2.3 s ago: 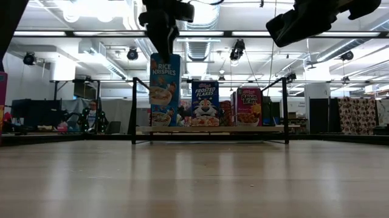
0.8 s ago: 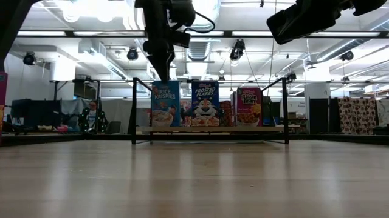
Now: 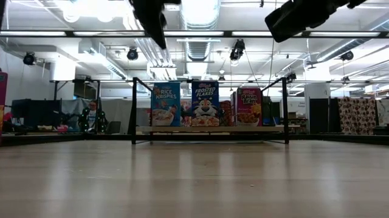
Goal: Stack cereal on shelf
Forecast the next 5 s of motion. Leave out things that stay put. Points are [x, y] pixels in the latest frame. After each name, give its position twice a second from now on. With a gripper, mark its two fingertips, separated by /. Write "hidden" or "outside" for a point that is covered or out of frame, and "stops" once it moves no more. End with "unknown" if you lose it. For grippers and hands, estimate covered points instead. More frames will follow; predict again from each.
robot's left gripper: [165, 45]/[164, 41] [163, 11]/outside [160, 10]/outside [156, 7]/outside [157, 16]/[151, 1] [143, 17]/[136, 9] [132, 1]/outside outside [128, 4]/[128, 3] [126, 0]/outside outside
robot's right gripper: [277, 28]/[276, 28] [254, 20]/[254, 20] [246, 30]/[246, 30] [238, 31]/[238, 31] [218, 46]/[218, 46] [215, 39]/[215, 39] [217, 44]/[217, 44] [211, 35]/[211, 35] [187, 54]/[187, 54] [182, 70]/[182, 70] [182, 72]/[182, 72]

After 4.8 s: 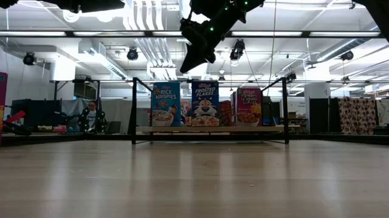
robot's right gripper: [182, 71]/[182, 71] [183, 72]/[183, 72] [186, 76]/[186, 76] [180, 71]/[180, 71] [180, 81]/[180, 81] [177, 80]/[177, 80] [174, 80]/[174, 80] [165, 77]/[165, 77] [159, 85]/[159, 85] [160, 81]/[160, 81] [166, 70]/[166, 70]

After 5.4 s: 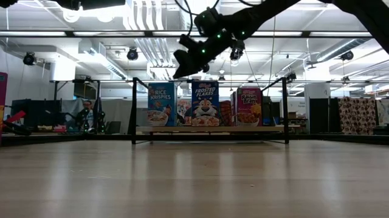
robot's left gripper: outside outside outside [55, 33]/[59, 31] outside outside outside outside outside stops
robot's right gripper: [174, 76]/[174, 76] [174, 61]/[174, 61] [196, 36]/[196, 36] [224, 30]/[224, 30] stops

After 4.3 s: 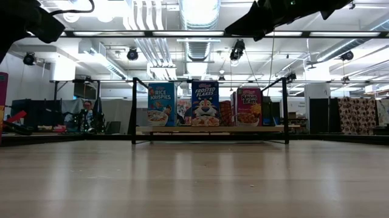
purple Raisin Bran box: [2, 108] [2, 108] [2, 107] [58, 70] [181, 44] [188, 63] [212, 49] [232, 48] [238, 58] [247, 76] [250, 96]
robot's left gripper: outside outside outside [60, 33]/[59, 19] [169, 9]/[169, 8] [179, 29]/[180, 28] [199, 18]/[202, 17] [218, 20]/[223, 20] [226, 36]/[230, 35] [237, 52]/[242, 51] [243, 71]/[248, 72]
robot's right gripper: [226, 31]/[226, 31] [226, 31]/[226, 31] [226, 32]/[226, 32] [228, 1]/[228, 1] outside outside outside outside outside outside outside

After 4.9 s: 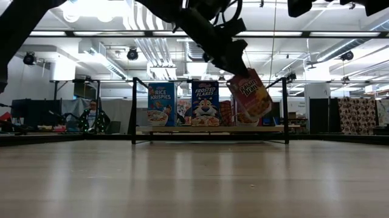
purple Raisin Bran box: [250, 95] [250, 98] [251, 101] [252, 104] stops
robot's left gripper: [243, 70]/[248, 70] [240, 74]/[247, 74] [239, 68]/[245, 68] [233, 35]/[237, 33] [212, 7]/[213, 0] [206, 4]/outside [190, 2]/outside [176, 14]/[177, 12] stops
robot's right gripper: outside outside outside outside [272, 4]/[272, 4] [264, 14]/[264, 14] [262, 33]/[262, 33] [254, 59]/[253, 60] [252, 79]/[247, 80] [254, 88]/[248, 87] [252, 79]/[247, 80]

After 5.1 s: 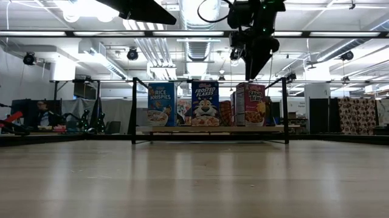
robot's left gripper: [176, 15]/[177, 14] [176, 15]/[177, 14] [176, 15]/[177, 14] [176, 15]/[177, 13] [176, 15]/[177, 13] [177, 12]/[178, 11] [177, 12]/[178, 10] [177, 11]/[179, 10] [177, 11]/[179, 10] [165, 16]/[166, 15] [134, 11]/[133, 8]
robot's right gripper: [252, 80]/[247, 81] [251, 90]/[246, 91] [249, 90]/[248, 91] [250, 90]/[247, 91] [249, 90]/[247, 91] [252, 89]/[249, 91] [251, 89]/[248, 91] [250, 89]/[247, 91] [249, 89]/[246, 91] [248, 69]/[246, 75] [238, 27]/[232, 34]

